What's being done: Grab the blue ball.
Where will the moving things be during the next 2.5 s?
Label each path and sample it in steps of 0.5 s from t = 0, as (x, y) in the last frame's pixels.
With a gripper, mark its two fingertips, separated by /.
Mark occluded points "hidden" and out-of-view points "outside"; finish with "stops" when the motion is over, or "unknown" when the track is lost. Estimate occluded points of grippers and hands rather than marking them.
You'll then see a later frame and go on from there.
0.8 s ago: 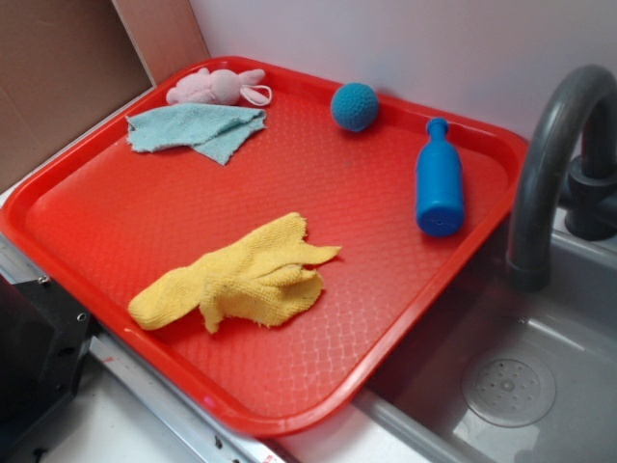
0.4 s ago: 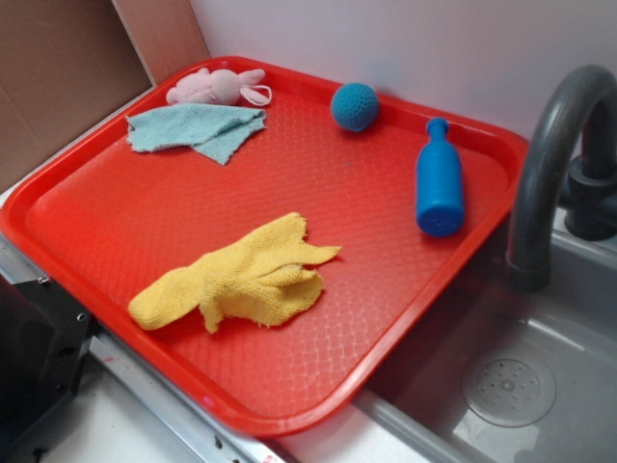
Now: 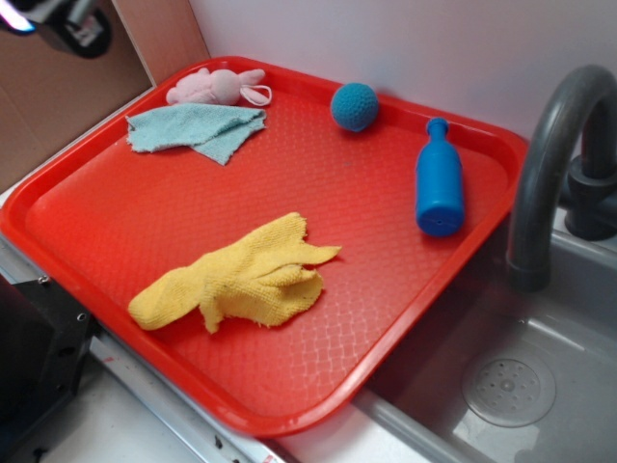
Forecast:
robot's right gripper: (43, 28)/(95, 43) (186, 36)/(244, 47) (282, 59)/(337, 69) (328, 94)/(375, 106) (349, 113)/(390, 127) (352, 123)/(380, 134)

